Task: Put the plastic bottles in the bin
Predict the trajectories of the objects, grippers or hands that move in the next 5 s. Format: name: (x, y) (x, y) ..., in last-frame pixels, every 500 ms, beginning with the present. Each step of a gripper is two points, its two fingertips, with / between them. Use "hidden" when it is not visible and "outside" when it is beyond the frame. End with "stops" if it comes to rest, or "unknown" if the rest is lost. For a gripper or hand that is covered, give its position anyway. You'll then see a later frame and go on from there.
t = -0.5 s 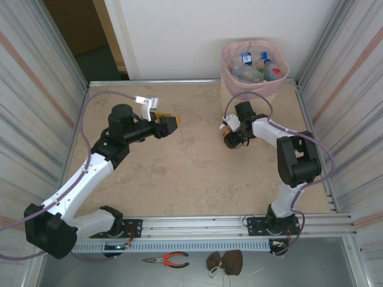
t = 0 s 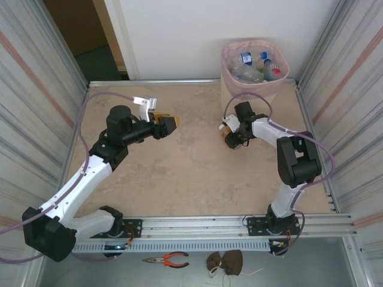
orange drink bottle with white cap: (230, 136) (243, 106) (255, 75) (264, 54) (257, 70) (252, 71) (247, 72) (244, 72) (246, 74) stops
robot's right gripper: (229, 142)/(237, 136) (227, 126)/(235, 120) (243, 84)/(252, 80) (261, 57)/(272, 57) (254, 77)/(265, 75) (251, 73)/(267, 70) (247, 71)/(260, 68) (243, 76)/(253, 73) (245, 59)/(256, 56) (263, 45)/(272, 44) (268, 51)/(274, 51)

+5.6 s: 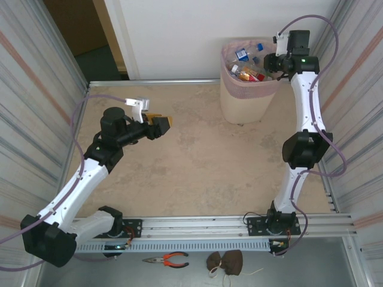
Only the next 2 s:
robot's left gripper: (162, 117)/(171, 119) (146, 125)/(163, 127) (126, 133)/(147, 135) (124, 137)/(144, 142) (122, 134)/(142, 138)
robot's right gripper: (267, 62)/(274, 61) (266, 83)/(281, 82) (256, 125)/(277, 124) (260, 129)/(280, 132) (255, 132)/(274, 134)

